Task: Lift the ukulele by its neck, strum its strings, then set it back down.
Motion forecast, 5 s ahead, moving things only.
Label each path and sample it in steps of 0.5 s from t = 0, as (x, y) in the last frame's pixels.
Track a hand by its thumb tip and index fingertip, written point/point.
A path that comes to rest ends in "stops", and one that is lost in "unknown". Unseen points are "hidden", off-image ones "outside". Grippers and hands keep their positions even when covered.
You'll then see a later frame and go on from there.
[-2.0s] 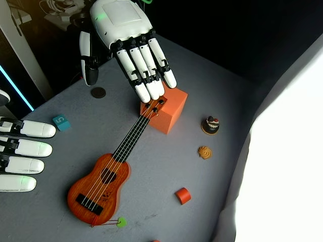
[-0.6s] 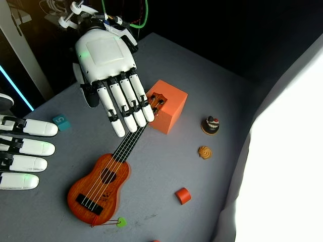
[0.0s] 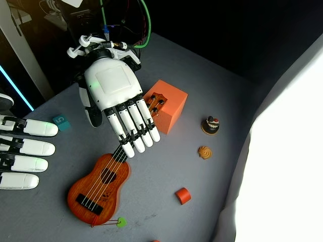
small wooden ukulele: (111, 170) (111, 170) (111, 170) (111, 170) (112, 171) (112, 171) (112, 171) (111, 169) (107, 162) (105, 162) (104, 158)
right robot hand: (96, 126)/(131, 156) (112, 134)/(149, 163) (115, 138)/(152, 166) (122, 142)/(156, 169) (125, 143)/(158, 171) (128, 139)/(157, 170) (131, 134)/(156, 168) (132, 131)/(148, 156) (130, 126)/(136, 145) (129, 124)/(134, 144) (130, 116)/(133, 139)

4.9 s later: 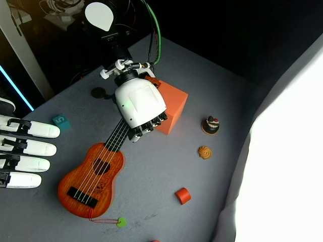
small wooden ukulele: (104, 159) (100, 151) (93, 146) (84, 145) (76, 146) stops
left robot hand: (14, 107)/(60, 132) (13, 85)/(60, 112) (25, 86)/(81, 126) (36, 99)/(96, 148) (54, 97)/(111, 142) (57, 91)/(109, 134) (56, 88)/(106, 131) (54, 85)/(103, 127) (49, 82)/(98, 125) (42, 79)/(92, 123) (37, 72)/(89, 117)
right robot hand: (130, 118)/(134, 141) (130, 106)/(131, 131) (126, 99)/(126, 126) (123, 99)/(122, 127) (120, 100)/(119, 128) (120, 100)/(119, 128) (120, 101)/(120, 129) stops

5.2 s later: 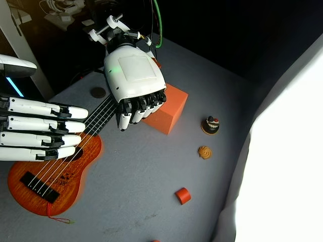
small wooden ukulele: (78, 146) (77, 147) (75, 149) (74, 151) (62, 161) (61, 166) (60, 173) (62, 176) (62, 181) (63, 185) (66, 188)
left robot hand: (36, 68)/(88, 114) (25, 82)/(76, 130) (13, 96)/(65, 146) (2, 109)/(53, 162) (5, 105)/(56, 155) stops
right robot hand: (122, 101)/(122, 129) (120, 103)/(120, 130) (119, 104)/(118, 132) (117, 106)/(117, 133) (103, 121)/(100, 144) (102, 126)/(100, 149) (101, 132)/(99, 154) (101, 139)/(98, 159) (100, 145)/(101, 168) (100, 149)/(111, 177) (92, 148)/(115, 180)

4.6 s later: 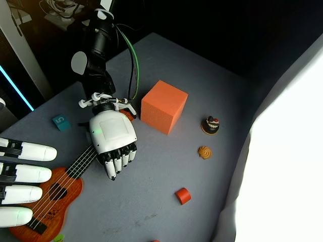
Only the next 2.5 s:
small wooden ukulele: (64, 186) (67, 188) (70, 190) (73, 193) stops
left robot hand: (5, 104)/(56, 154) (5, 104)/(56, 154) (5, 104)/(56, 154) (5, 104)/(56, 154) (5, 106)/(56, 154) (5, 107)/(29, 150)
right robot hand: (100, 149)/(113, 179) (91, 148)/(116, 180) (81, 147)/(118, 180) (72, 145)/(121, 181) (76, 128)/(133, 161) (95, 122)/(137, 136)

